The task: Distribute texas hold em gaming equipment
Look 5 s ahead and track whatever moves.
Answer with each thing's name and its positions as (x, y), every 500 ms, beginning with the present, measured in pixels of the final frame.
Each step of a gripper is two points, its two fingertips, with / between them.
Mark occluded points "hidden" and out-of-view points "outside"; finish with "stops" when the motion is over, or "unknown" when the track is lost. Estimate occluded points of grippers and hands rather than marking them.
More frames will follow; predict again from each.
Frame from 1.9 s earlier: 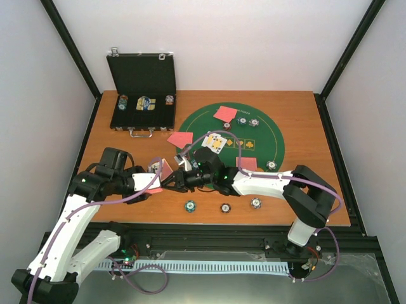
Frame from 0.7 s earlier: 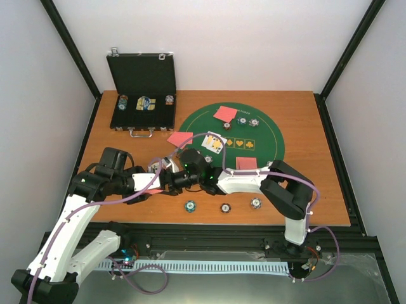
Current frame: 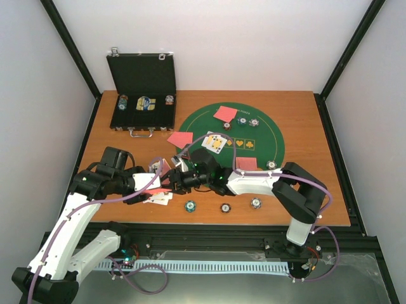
red-backed number card: (159, 188) (162, 184) (170, 182) (207, 151) hidden hidden (228, 144) hidden (228, 144) stops
robot's right gripper: (156, 185)/(161, 189) (162, 186)/(162, 187) (172, 185)/(172, 185) (206, 153)/(206, 153) (236, 139)/(236, 139) (226, 146)/(231, 141) (213, 147)/(230, 137) (180, 165)/(196, 165) (162, 180)/(175, 182) (151, 184)/(164, 188) (142, 185)/(154, 190)

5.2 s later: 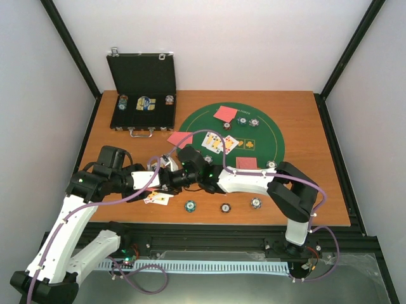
red-backed playing card: hidden hidden hidden hidden hidden hidden (157, 187) (159, 185) (162, 182) (174, 176) (232, 147)
black-suit number card: (157, 198) (157, 198) (157, 198) (157, 198) (157, 198) (157, 198) (162, 196) (166, 194) stops
robot's right gripper: (142, 185)/(153, 190) (150, 185)/(160, 190) (155, 182)/(166, 188) (144, 185)/(153, 190) (157, 180)/(165, 185) (144, 188)/(151, 192) (152, 187)/(158, 189) (157, 186)/(162, 188) (162, 184)/(164, 185) (177, 179)/(177, 179) (235, 147)/(235, 147)

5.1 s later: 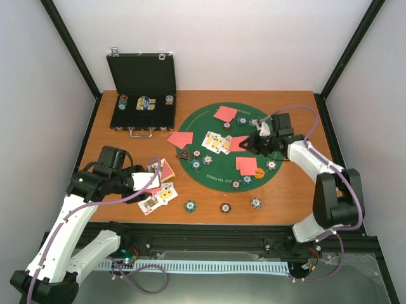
red-backed playing card: hidden hidden hidden hidden hidden hidden hidden (159, 184) (178, 173) (209, 155) (240, 137)
robot's right gripper: (239, 146)/(239, 146) (245, 140)/(245, 140) (245, 140)/(253, 145) (242, 134)/(259, 141) (180, 174)/(194, 175) (156, 183)/(169, 184) (146, 184)/(158, 187) (156, 183)/(165, 185) (164, 181)/(165, 182) (203, 155)/(203, 155) (244, 137)/(244, 137)

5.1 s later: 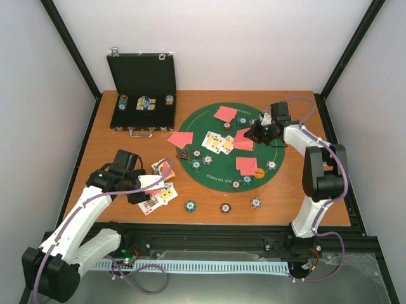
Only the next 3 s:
red-backed playing card: (244, 135) (244, 143) stops
robot's left gripper: (148, 180)/(151, 196) (146, 182)/(150, 196) (147, 181)/(151, 199) (145, 170)/(154, 191) (137, 139)/(158, 150) (128, 142)/(150, 146) (122, 146)/(144, 146)
robot's right gripper: (244, 136)/(244, 136) (244, 140)/(254, 146) (254, 131)/(273, 140) (263, 130)/(285, 138) (290, 143)/(313, 153) (289, 143)/(312, 152) (279, 142)/(302, 145)

